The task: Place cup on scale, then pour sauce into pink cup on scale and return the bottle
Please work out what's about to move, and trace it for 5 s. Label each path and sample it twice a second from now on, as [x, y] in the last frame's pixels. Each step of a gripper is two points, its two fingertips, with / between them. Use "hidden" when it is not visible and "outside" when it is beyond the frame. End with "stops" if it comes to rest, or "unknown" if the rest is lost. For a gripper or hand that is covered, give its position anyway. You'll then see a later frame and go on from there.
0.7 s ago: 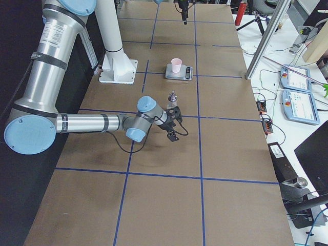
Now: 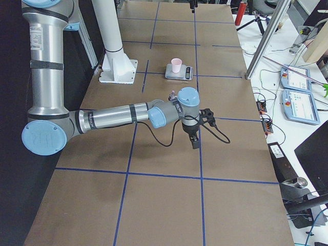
robot's left gripper: [196, 9]/[193, 14] outside/[196, 4] [192, 0]/[191, 5] outside/[189, 4] outside/[185, 2] outside outside stops
robot's right gripper: [190, 133]/[195, 148] [181, 140]/[185, 156] [179, 142]/[183, 158] [181, 141]/[186, 157] [182, 141]/[186, 157] [183, 142]/[186, 159] [182, 142]/[185, 158] [181, 144]/[184, 160] [181, 146]/[184, 162] [179, 151]/[182, 168] [178, 157]/[179, 174]

